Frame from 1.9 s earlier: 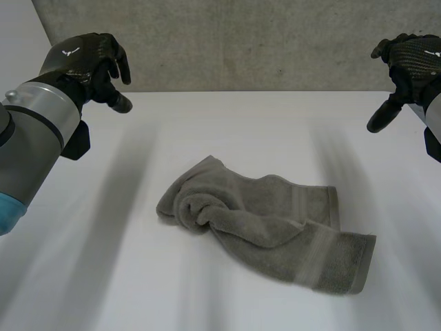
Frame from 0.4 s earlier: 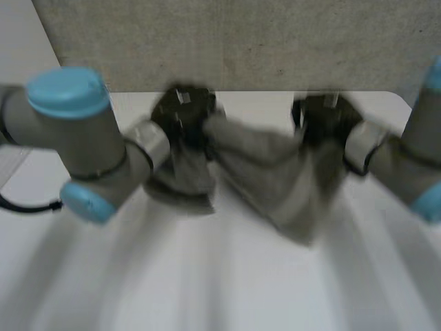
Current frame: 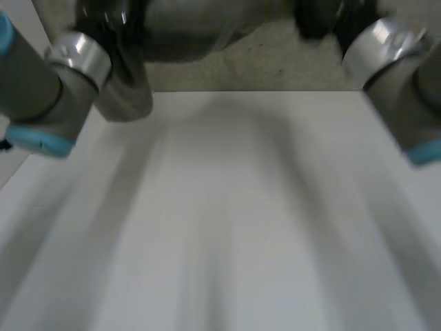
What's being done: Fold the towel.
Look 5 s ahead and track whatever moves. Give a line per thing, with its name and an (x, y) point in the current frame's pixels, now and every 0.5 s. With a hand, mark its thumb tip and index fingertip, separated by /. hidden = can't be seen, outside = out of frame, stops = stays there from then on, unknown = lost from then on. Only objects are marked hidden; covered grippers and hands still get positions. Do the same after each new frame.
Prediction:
gray towel: (196, 38) (207, 188) (224, 197) (230, 199) (207, 151) (205, 147) (209, 156) (213, 162) (214, 164) (216, 166) (218, 159)
left hand: (134, 33)/(143, 10) (160, 198)/(173, 179) (191, 195)/(211, 157) (216, 198)/(232, 175) (159, 108)/(170, 92) (136, 116)/(144, 98) (126, 154)/(133, 134) (118, 177)/(124, 156) (113, 176)/(118, 158) (108, 175)/(113, 159) (86, 159)/(91, 143)
right hand: (311, 33)/(300, 14) (279, 201)/(260, 179) (295, 243)/(279, 224) (299, 251)/(283, 231) (310, 147)/(293, 124) (307, 149)/(289, 128) (300, 183)/(281, 165) (301, 204)/(283, 189) (314, 207)/(299, 191) (326, 209)/(315, 192) (353, 178)/(340, 161)

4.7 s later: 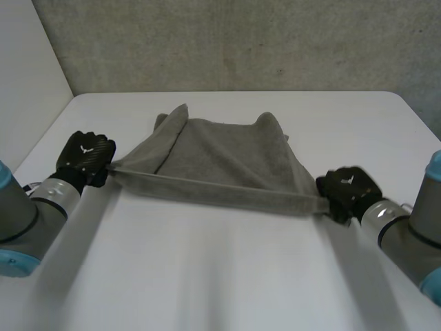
gray towel: (216, 167) (219, 154) (217, 156) (211, 131) (209, 94) (208, 143) (220, 173) (215, 176) (215, 181) (223, 182) (262, 187)
left hand: (105, 175)/(110, 160) (72, 148)/(78, 132) (60, 133)/(66, 116) (65, 90)/(74, 74) (51, 51)/(60, 35) (49, 107)/(55, 93) (101, 138)/(107, 126) (105, 145)/(115, 122) (111, 144)/(119, 94) (121, 170)/(122, 118) (118, 170)/(117, 118)
right hand: (331, 210)/(321, 193) (367, 157)/(353, 139) (382, 130)/(365, 112) (371, 93)/(355, 73) (376, 51)/(362, 31) (382, 112)/(366, 94) (351, 140)/(336, 120) (330, 145)/(317, 118) (347, 148)/(331, 96) (355, 210)/(335, 165) (396, 180)/(382, 148)

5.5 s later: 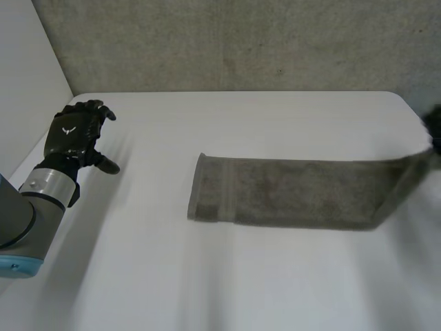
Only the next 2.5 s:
gray towel: (300, 192) (283, 191) (266, 190) (249, 190) (281, 204) (255, 208)
left hand: (115, 170)/(113, 118) (119, 173)/(117, 122) (122, 177)/(122, 126) (126, 180)/(126, 130) (135, 179)/(136, 126) (188, 162)/(191, 103)
right hand: (437, 150)/(429, 131) (398, 170)/(390, 151) (359, 190)/(350, 171) (320, 210)/(310, 191) (327, 192)/(309, 167) (260, 228)/(238, 171)

